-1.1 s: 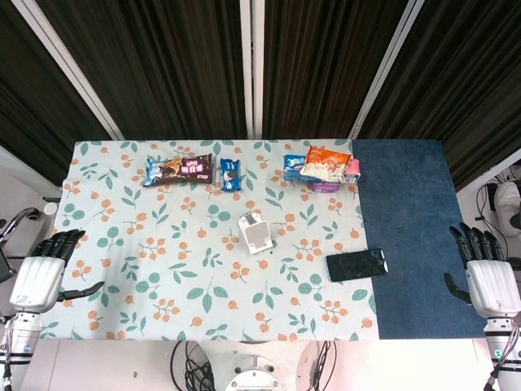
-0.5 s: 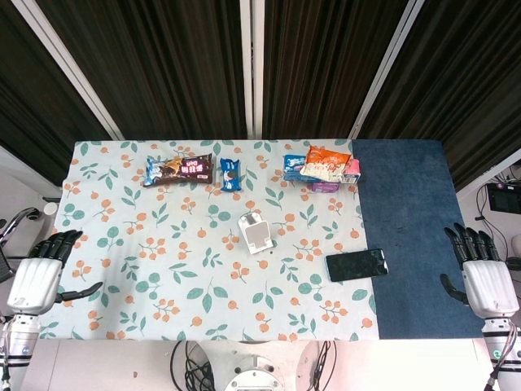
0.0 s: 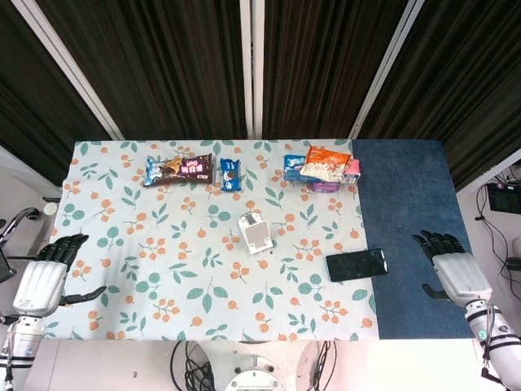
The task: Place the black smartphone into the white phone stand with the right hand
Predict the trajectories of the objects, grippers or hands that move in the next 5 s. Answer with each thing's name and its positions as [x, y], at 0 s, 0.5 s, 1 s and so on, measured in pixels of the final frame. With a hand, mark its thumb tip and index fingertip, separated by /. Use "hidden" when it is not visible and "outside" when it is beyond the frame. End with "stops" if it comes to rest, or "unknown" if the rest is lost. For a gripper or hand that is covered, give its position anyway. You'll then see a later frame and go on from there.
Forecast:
black smartphone: [357, 265] [357, 265] [357, 265] [357, 265] [357, 265] [357, 265] [355, 264] [353, 261] [353, 258] [357, 244] [348, 204]
left robot hand: [106, 287]/[88, 235] [104, 288]/[86, 236] [104, 289]/[85, 238] [103, 290]/[84, 239] stops
right robot hand: [423, 284]/[413, 235] [397, 282]/[384, 234] [381, 281]/[368, 236] [371, 280]/[356, 237] [364, 281]/[349, 242] [363, 279]/[349, 245] [361, 277]/[350, 248] [360, 275]/[348, 245] [359, 272]/[349, 243] [363, 259]/[353, 228] [361, 216]/[345, 188]

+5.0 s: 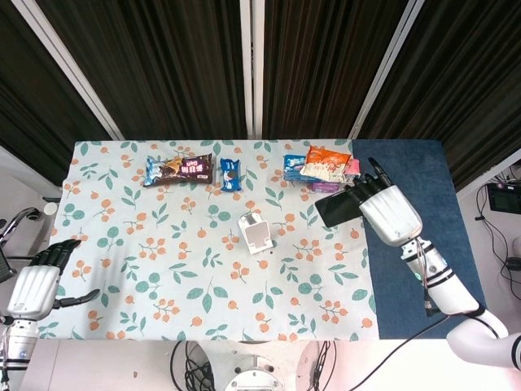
black smartphone: [348, 204] [316, 205] [293, 210] [280, 215] [270, 220] [262, 226] stops
left robot hand: [99, 289]/[81, 240] [98, 289]/[80, 240] [97, 288]/[78, 239] [94, 288]/[75, 239] [90, 288]/[70, 241] [88, 289]/[68, 241] [85, 289]/[64, 242] stops
right robot hand: [361, 216]/[345, 188] [329, 208]/[304, 195] [307, 206]/[277, 202] [294, 209]/[262, 207] [286, 213]/[252, 213] [277, 217]/[243, 219] [273, 219]/[239, 222] [274, 222]/[240, 224] [274, 221]/[239, 223] [274, 220]/[237, 222] [275, 217]/[227, 219]

